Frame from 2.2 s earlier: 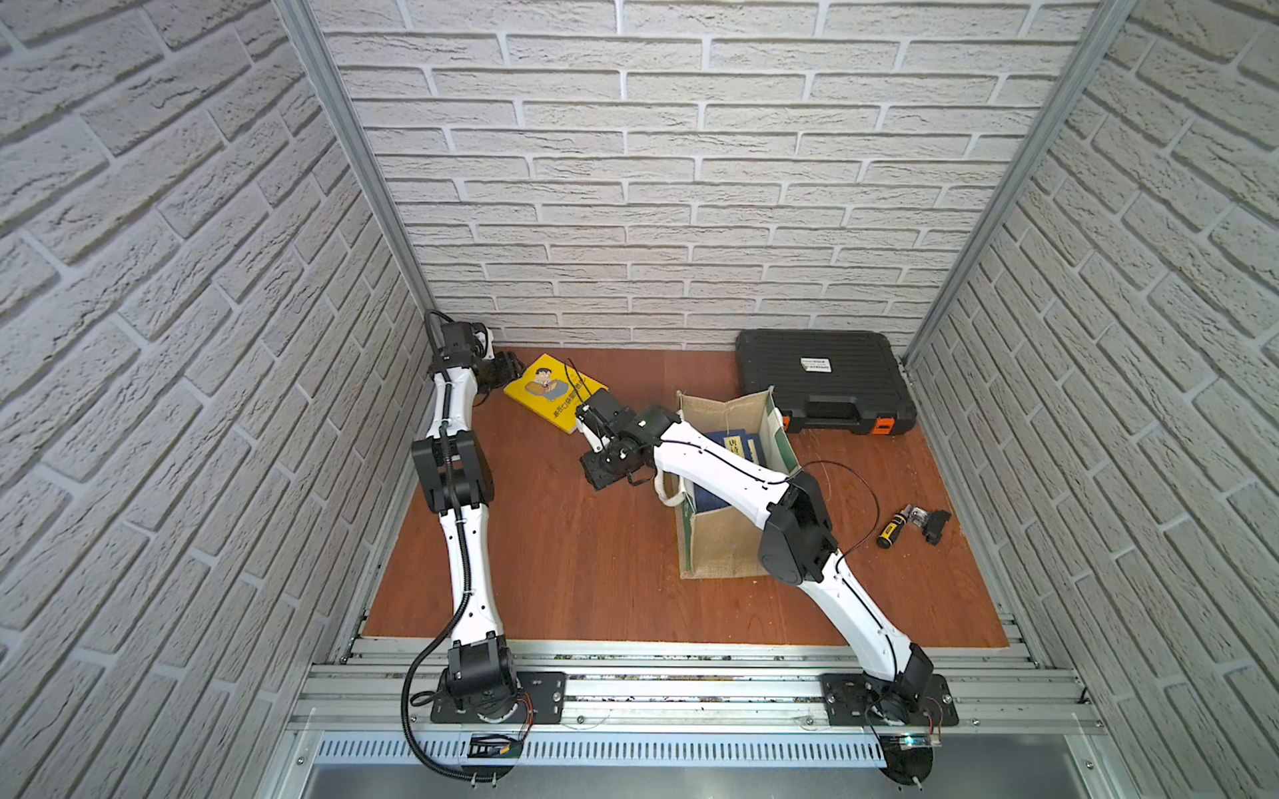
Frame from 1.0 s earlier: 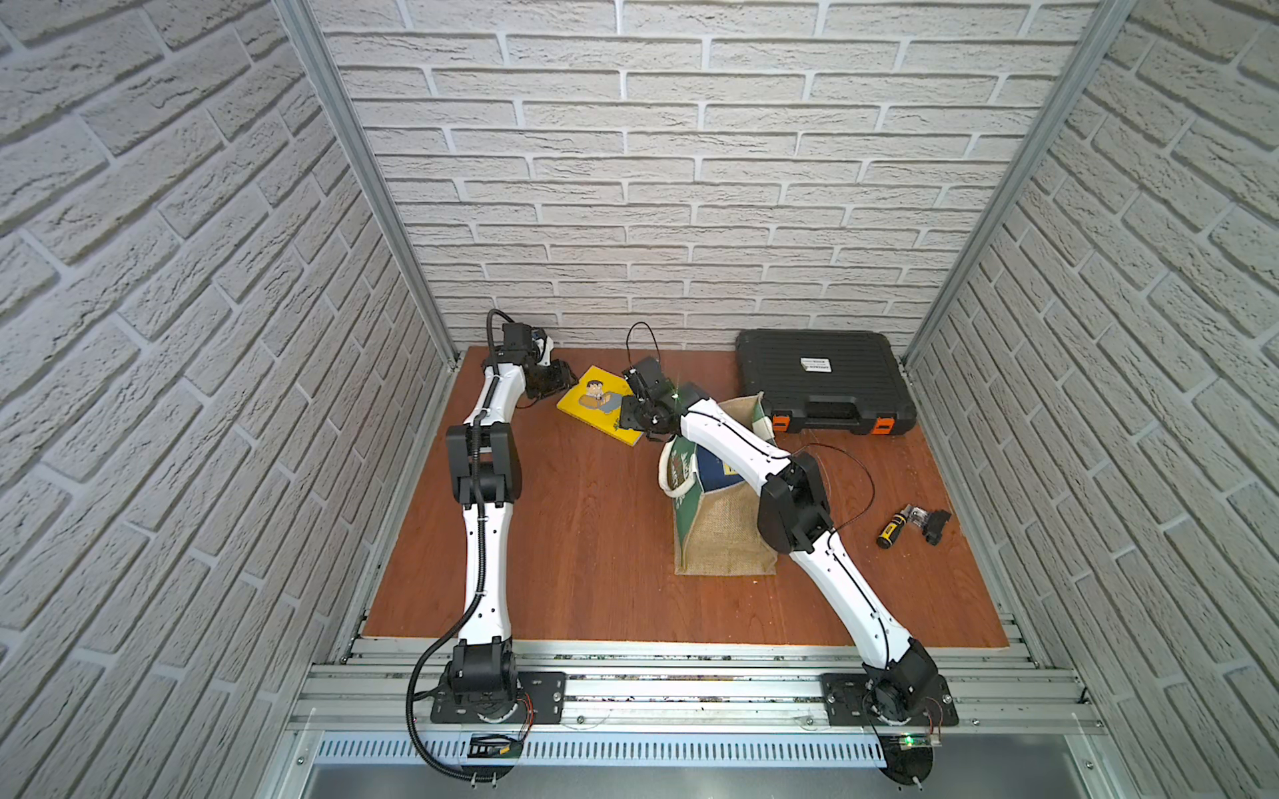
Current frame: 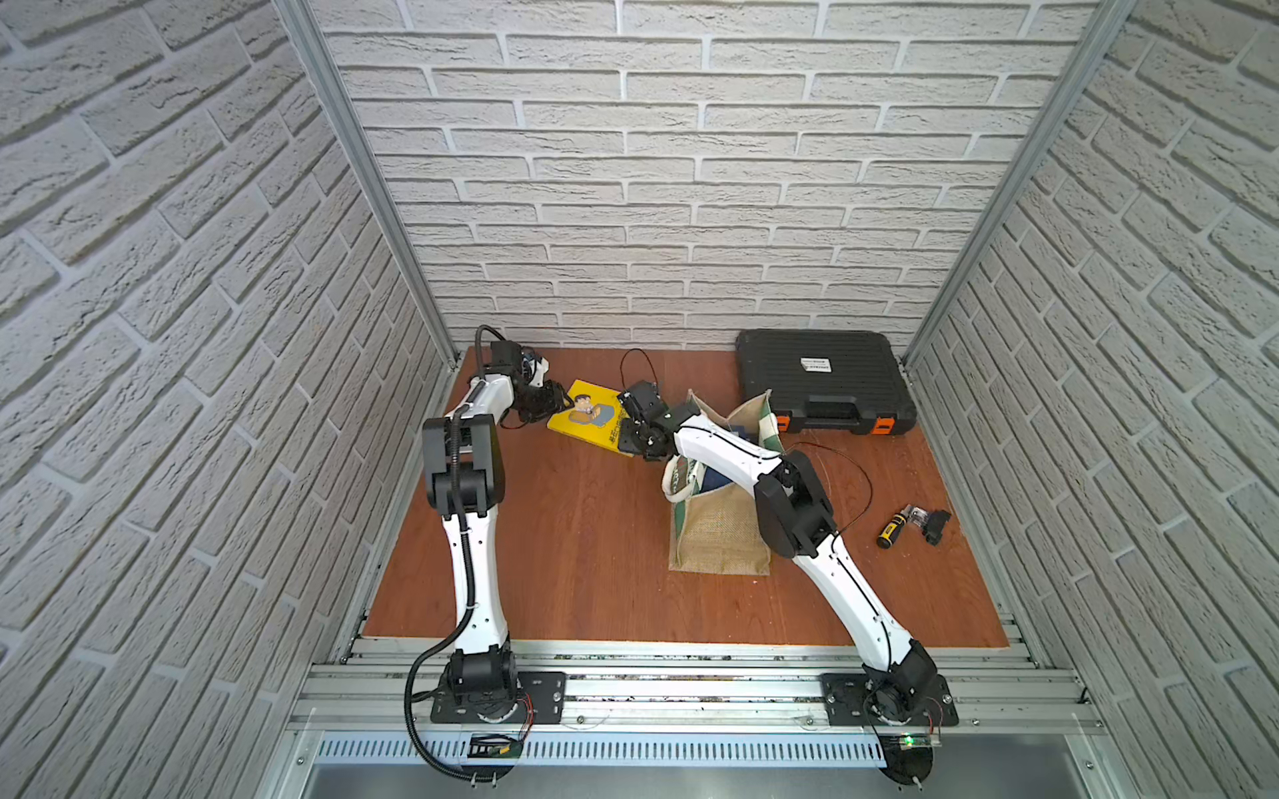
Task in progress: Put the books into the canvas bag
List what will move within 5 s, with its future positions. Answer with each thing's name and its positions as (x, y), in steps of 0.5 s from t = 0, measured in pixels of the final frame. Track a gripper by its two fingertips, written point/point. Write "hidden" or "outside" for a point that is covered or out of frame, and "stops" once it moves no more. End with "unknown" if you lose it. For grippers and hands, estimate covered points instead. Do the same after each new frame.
yellow illustrated book: (594, 417) (582, 465) (579, 486) (581, 486) (582, 477) (583, 472) (553, 434) (566, 415) (598, 405) (605, 392) (630, 395)
robot's left gripper: (561, 411)/(577, 404) (511, 466)/(532, 451) (528, 515)/(548, 494) (551, 520)/(567, 497) (560, 495)/(569, 473) (576, 484)/(578, 477) (550, 445)/(553, 442) (550, 425)/(553, 424) (584, 419)/(585, 420) (587, 406)/(588, 407) (606, 406)/(607, 407)
robot's right gripper: (622, 442)/(637, 445) (582, 561)/(602, 554) (587, 497)/(609, 488) (589, 471)/(611, 461) (594, 478)/(605, 473) (590, 490)/(600, 487) (591, 480)/(604, 474) (603, 433)/(628, 415) (622, 422)/(642, 417) (649, 406)/(651, 406) (649, 404)/(661, 408)

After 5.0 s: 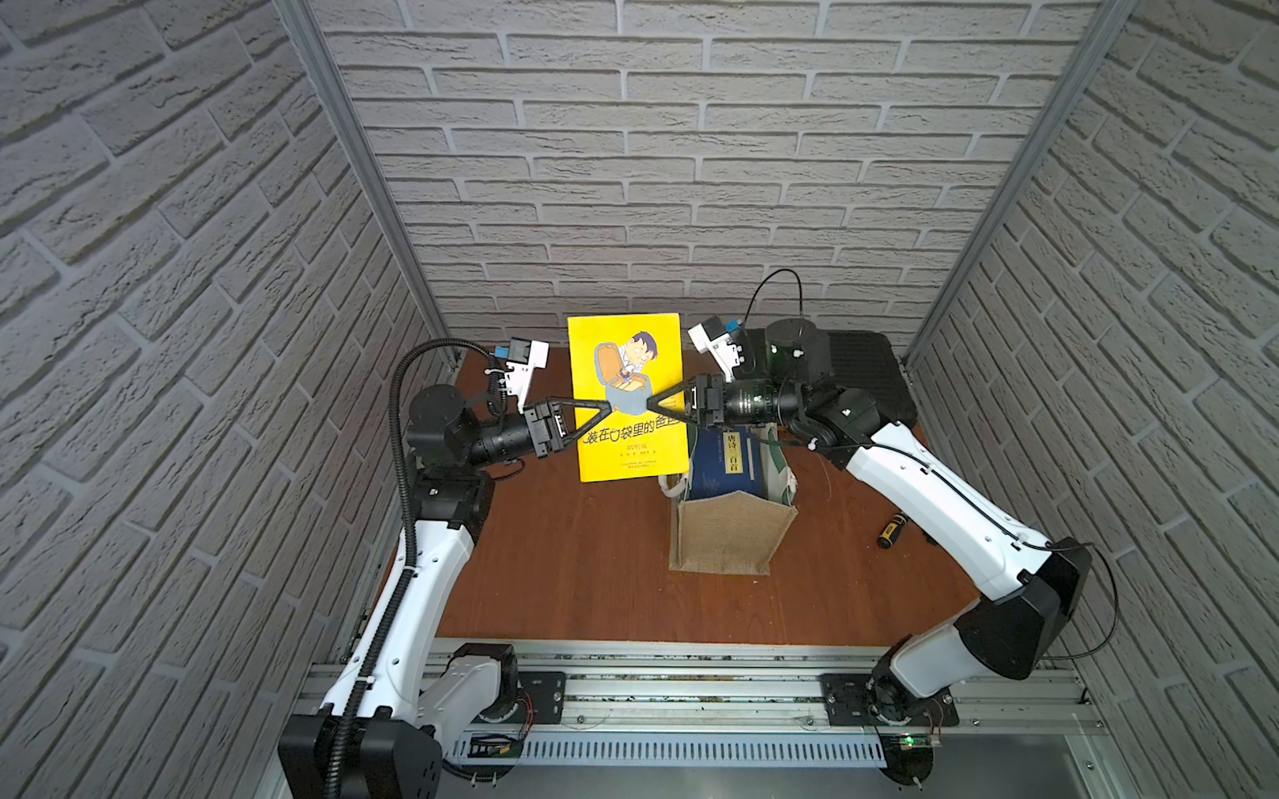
yellow illustrated book: (630, 396) (633, 394) (739, 386) (735, 430) (721, 452) stops
robot's left gripper: (606, 407)/(607, 408) (611, 405)/(612, 405) (626, 407)/(649, 404) (670, 441)/(697, 443) (672, 447)/(672, 447) (657, 447)/(664, 447) (595, 421)/(619, 419) (482, 445)/(529, 428) (478, 485)/(527, 476) (474, 503)/(521, 491) (475, 489)/(521, 478)
robot's right gripper: (649, 404)/(661, 408) (660, 404)/(662, 405) (753, 396)/(757, 398) (767, 434)/(773, 435) (730, 464)/(736, 465) (716, 462)/(735, 466) (775, 406)/(816, 410) (847, 443)/(906, 454) (831, 466)/(884, 474) (822, 469)/(872, 475) (823, 464)/(872, 469)

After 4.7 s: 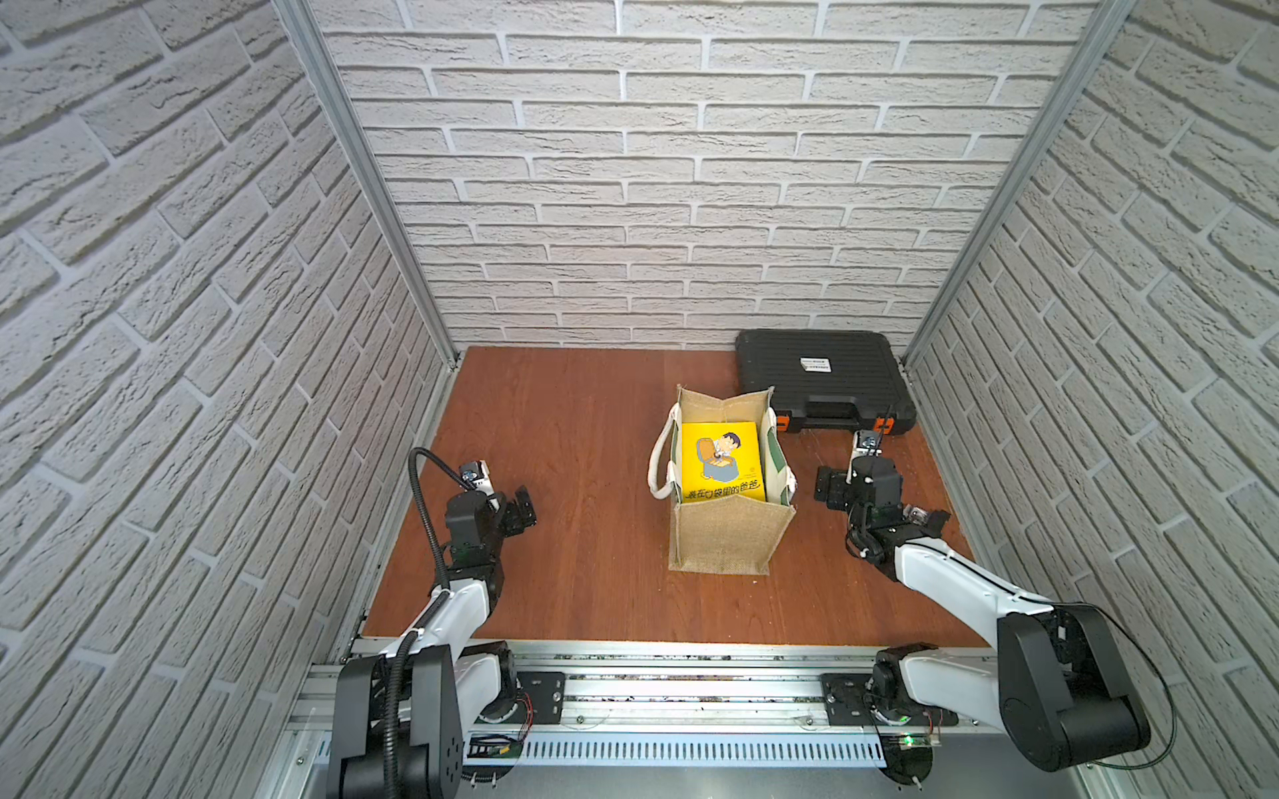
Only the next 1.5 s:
robot's left gripper: (475, 501)/(523, 490) (477, 481)/(523, 473) (481, 466)/(527, 460) (481, 467)/(527, 461)
robot's right gripper: (825, 469)/(875, 474) (816, 472)/(863, 475) (805, 468)/(851, 466) (805, 467)/(850, 465)

